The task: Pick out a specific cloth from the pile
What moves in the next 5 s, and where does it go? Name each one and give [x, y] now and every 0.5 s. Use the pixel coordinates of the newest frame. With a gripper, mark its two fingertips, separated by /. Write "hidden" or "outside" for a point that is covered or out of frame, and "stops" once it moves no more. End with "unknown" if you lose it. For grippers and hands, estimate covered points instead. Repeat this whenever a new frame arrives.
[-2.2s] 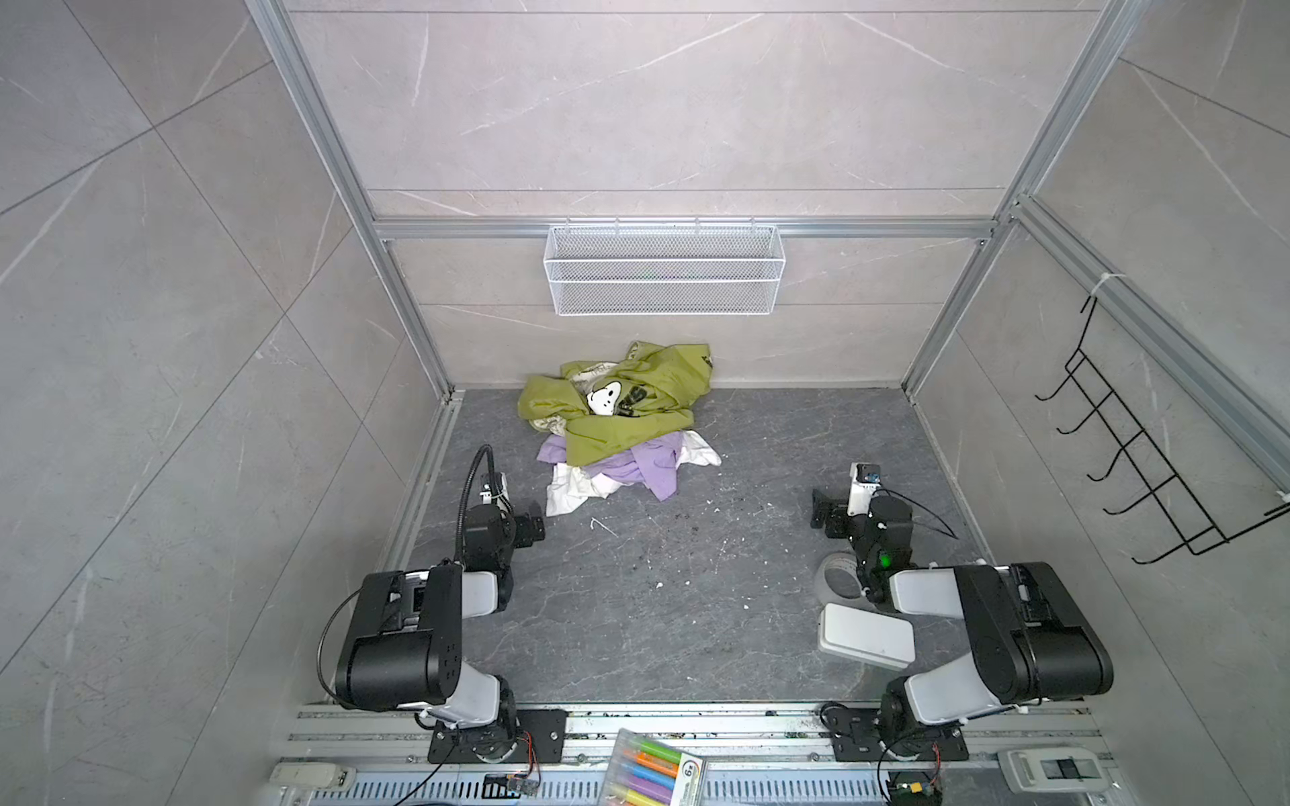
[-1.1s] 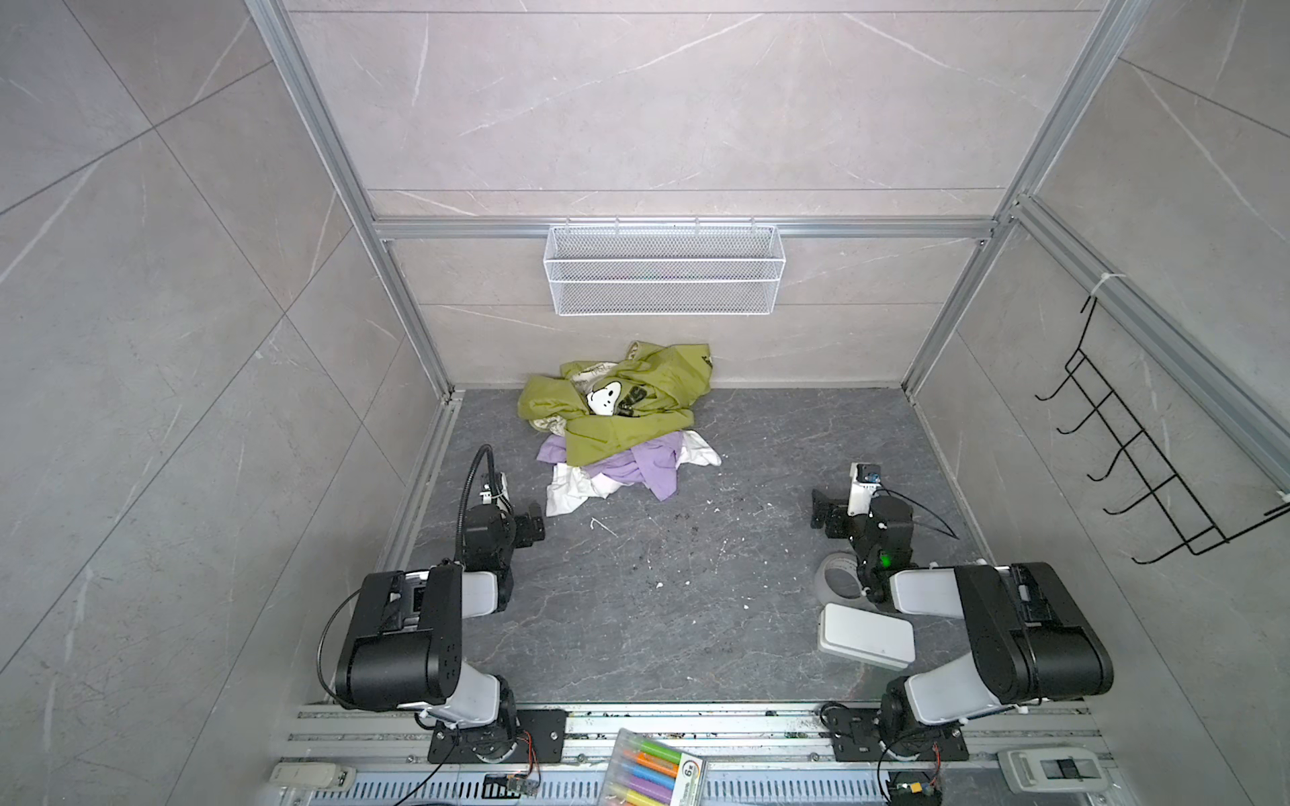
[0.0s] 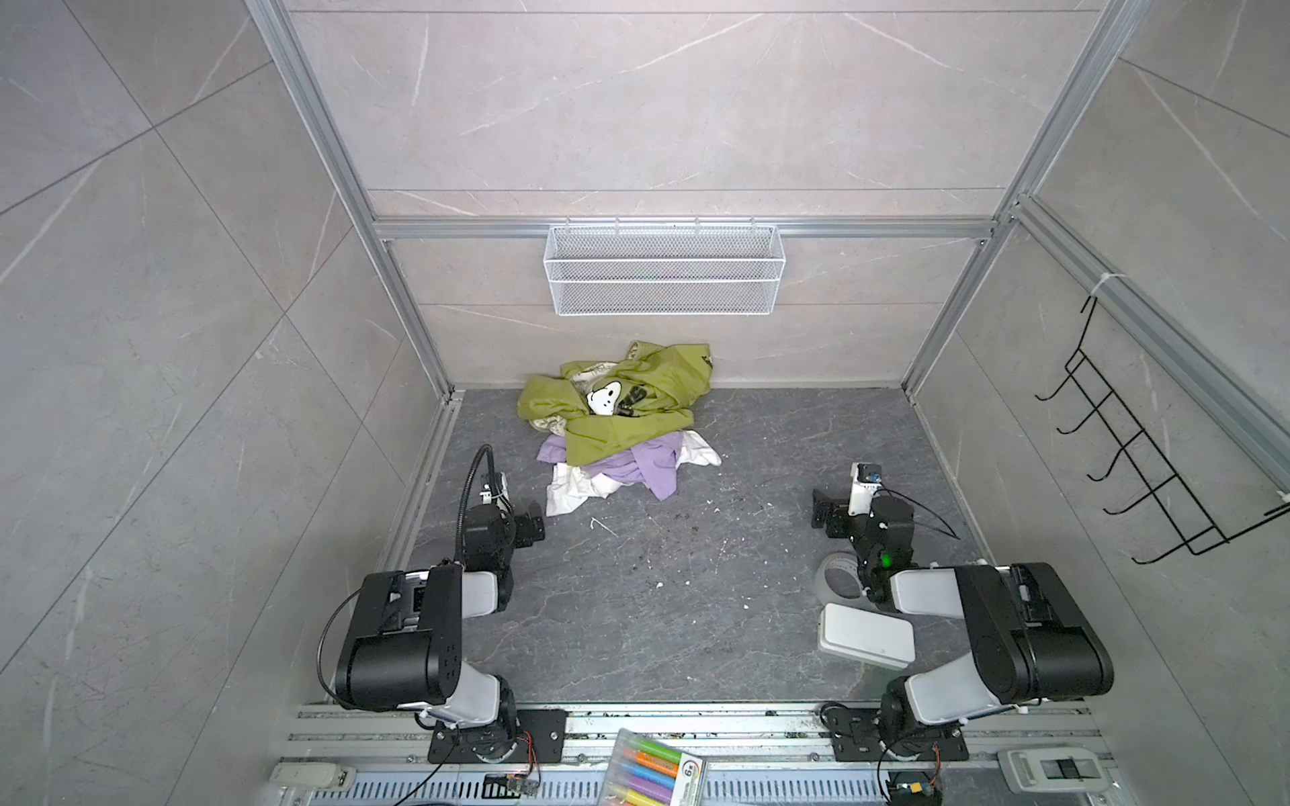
left gripper: [476, 510]/[538, 514] [477, 490]/[538, 494] [506, 473]/[564, 481] [571, 463]/[622, 478] [620, 455]/[664, 475] [637, 449]/[678, 471] [648, 451]/[675, 465] [656, 451]/[667, 457] [655, 440]/[663, 444] [648, 429]/[656, 433] [641, 417]/[649, 422]
right gripper: [816, 494]/[879, 490] [814, 465]/[876, 461] [788, 456]/[848, 449] [753, 466]/[811, 455] [744, 469]/[800, 456] [741, 467]/[797, 455] [740, 467]/[796, 455] [740, 466]/[796, 454] [736, 464]/[793, 452] [719, 469]/[772, 454] [699, 471]/[749, 453]

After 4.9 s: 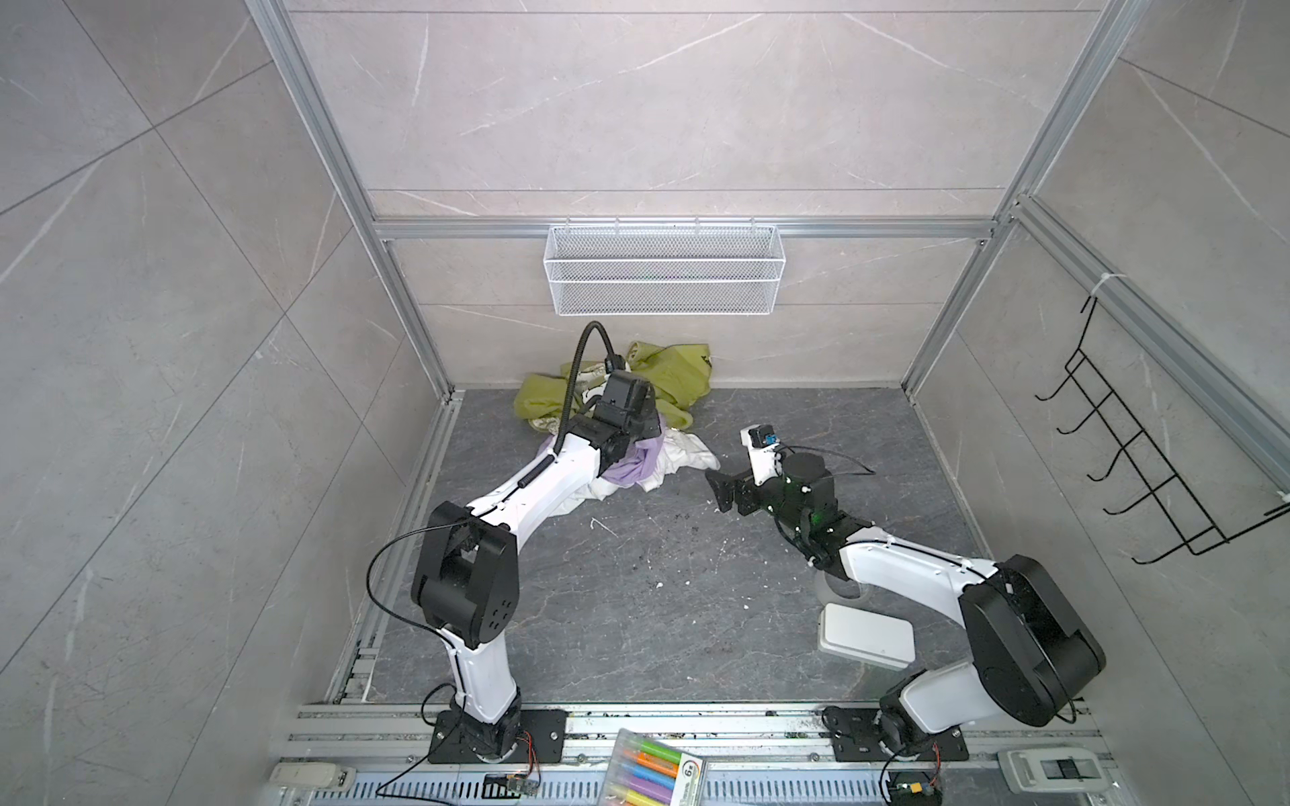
purple cloth: [615, 455] [612, 453] [608, 452] [606, 449] [605, 447] [605, 447] [605, 445] [604, 440] [603, 431] [599, 419] [594, 410]
left gripper: [643, 421]/[651, 425] [635, 410]/[643, 414] [630, 403]/[638, 407] [629, 390]/[637, 394] [629, 387]/[637, 391] [627, 387]/[635, 391] [625, 385]/[633, 389] [621, 383]/[629, 387] [613, 371]/[621, 375] [600, 360]/[608, 364] [592, 350]/[600, 354]
right gripper: [706, 474]/[756, 455] [682, 470]/[731, 451] [662, 475]/[708, 453] [642, 467]/[687, 447] [623, 465]/[663, 445] [621, 465]/[652, 449] [627, 459]/[637, 453] [621, 447]/[630, 443] [615, 433]/[623, 429] [611, 421]/[619, 417] [604, 410]/[612, 406]

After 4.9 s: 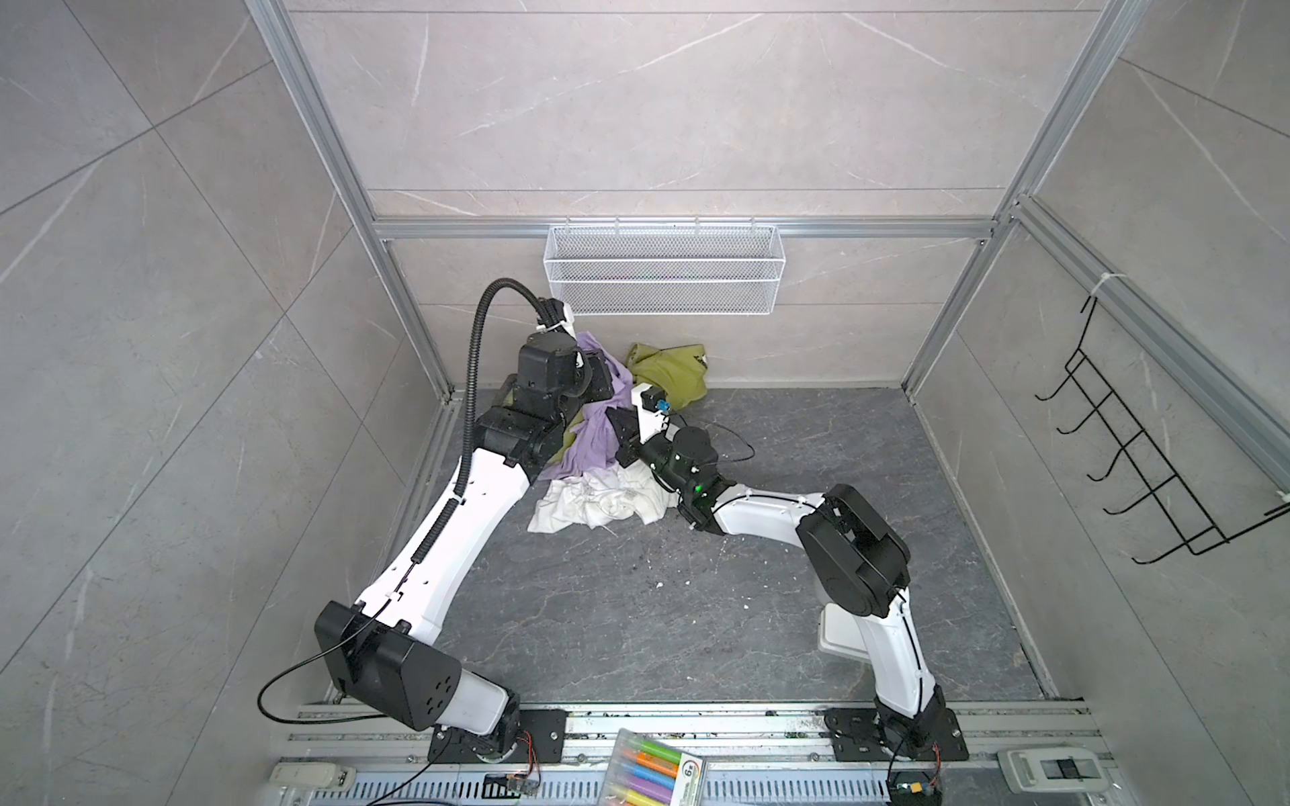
purple cloth: [595, 411] [592, 407] [591, 405] [594, 410] [596, 413] [600, 418] [605, 422] [614, 430] [612, 465] [648, 490] [695, 500]
left gripper: [593, 351]/[601, 355] [588, 344]/[596, 348] [587, 341]/[595, 345] [585, 335]/[593, 339] [582, 331]/[590, 335] [579, 323]/[587, 327] [574, 316]/[582, 320] [569, 311]/[577, 315] [576, 326]/[584, 330] [566, 346]/[574, 350] [565, 393]/[573, 397]
right gripper: [605, 411]/[613, 407] [600, 403]/[608, 399] [599, 398]/[607, 394] [602, 385]/[610, 381] [602, 381]/[610, 377] [601, 372]/[609, 368] [605, 360]/[613, 356] [608, 355]/[616, 351] [625, 381]/[631, 377] [671, 396]/[677, 392] [731, 416]/[738, 411]

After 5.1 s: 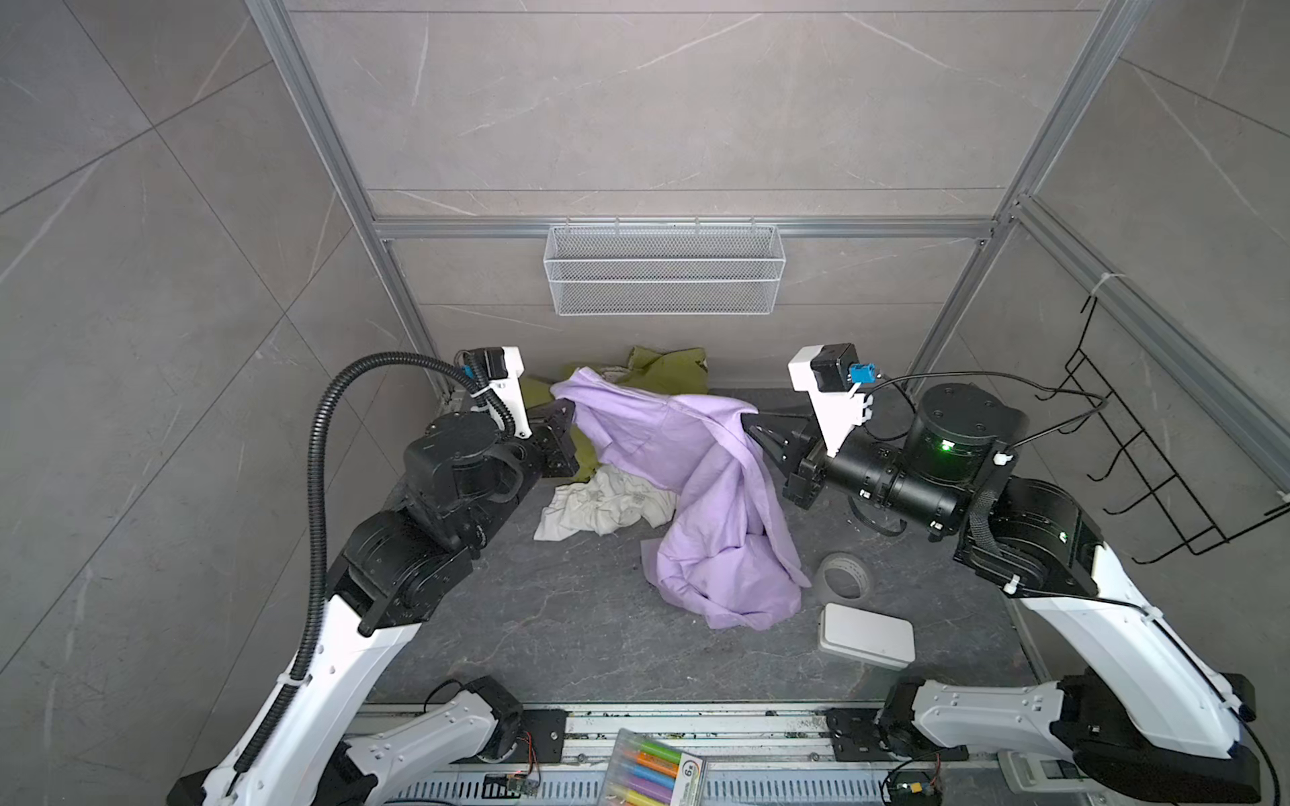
purple cloth: [701, 502] [698, 543] [685, 572] [689, 594] [691, 606] stops
left gripper: [564, 399]/[572, 403] [571, 468]/[580, 472] [562, 520]/[570, 524] [565, 554]/[573, 559] [569, 578]/[579, 587] [570, 587]/[587, 605] [527, 545]/[577, 558] [477, 528]/[542, 530] [466, 512]/[528, 514] [472, 505]/[534, 508] [472, 504]/[534, 506]
right gripper: [740, 419]/[746, 413] [725, 473]/[732, 466] [706, 514]/[712, 508] [716, 545]/[722, 539] [729, 567]/[739, 560] [741, 575]/[761, 563] [761, 530]/[816, 519] [798, 501]/[869, 497] [808, 510]/[874, 508] [820, 496]/[883, 498] [818, 492]/[881, 492]

